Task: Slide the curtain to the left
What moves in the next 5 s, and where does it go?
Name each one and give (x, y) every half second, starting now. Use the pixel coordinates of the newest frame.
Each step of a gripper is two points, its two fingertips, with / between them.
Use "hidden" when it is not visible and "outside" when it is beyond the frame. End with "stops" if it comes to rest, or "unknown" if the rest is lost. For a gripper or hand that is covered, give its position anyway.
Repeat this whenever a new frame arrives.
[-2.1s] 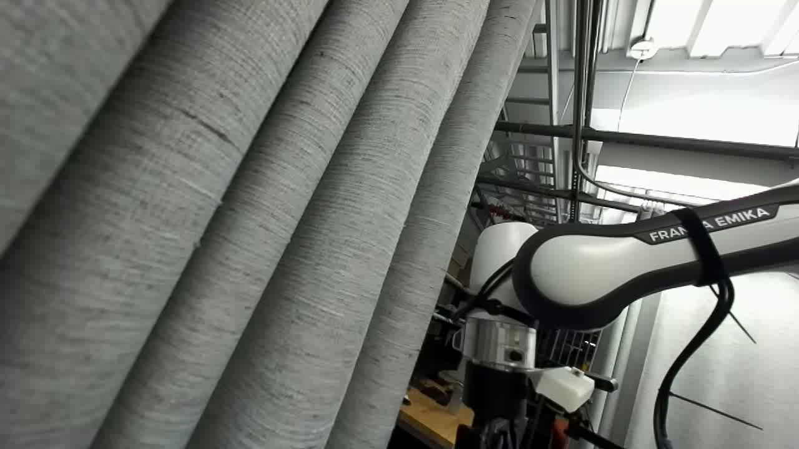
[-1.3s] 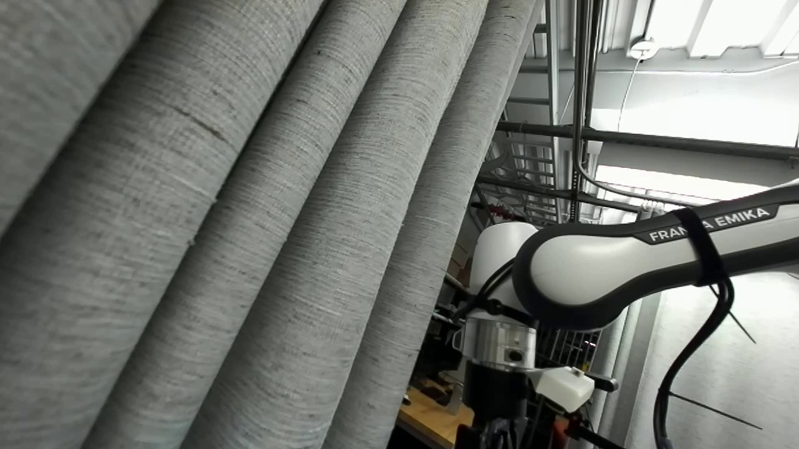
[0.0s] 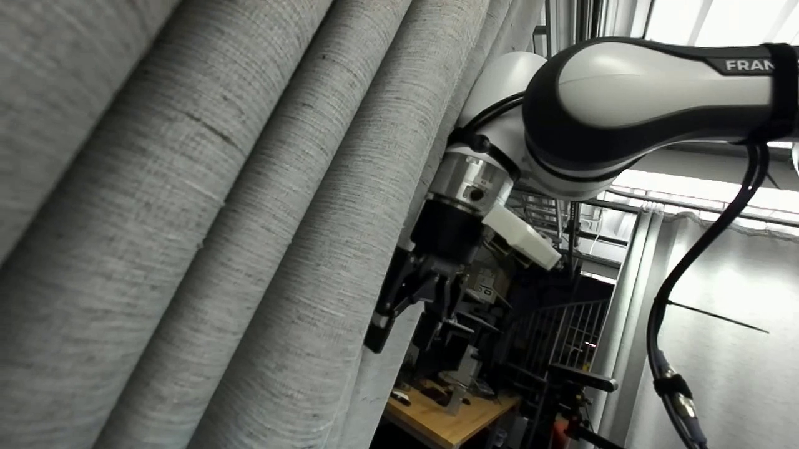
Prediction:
gripper: (419, 345)/(374, 346) (422, 358)/(378, 361) (425, 359)/(376, 360) (455, 361)/(407, 356) (462, 361)/(415, 355) (445, 334)/(402, 323) (440, 304)/(401, 287) (466, 288)/(436, 276) (469, 296)/(456, 295) (463, 297)/(452, 298) (438, 270)/(431, 274)

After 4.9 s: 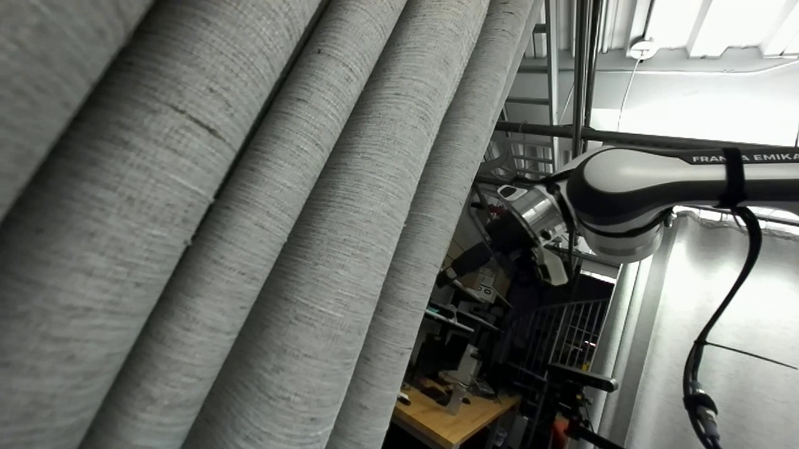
gray fabric curtain: (232, 212) (231, 212) (230, 212) (227, 211) (226, 211) (226, 211) (216, 210) (188, 206) (150, 202) (115, 194) (84, 176)
gripper: (446, 280)/(437, 284) (428, 251)/(423, 256) (416, 240)/(415, 250) (405, 241)/(406, 251) (401, 243)/(401, 245) (382, 212)/(382, 212) (337, 188)/(336, 188) (272, 118)/(271, 117) (164, 15)/(161, 13) outside outside

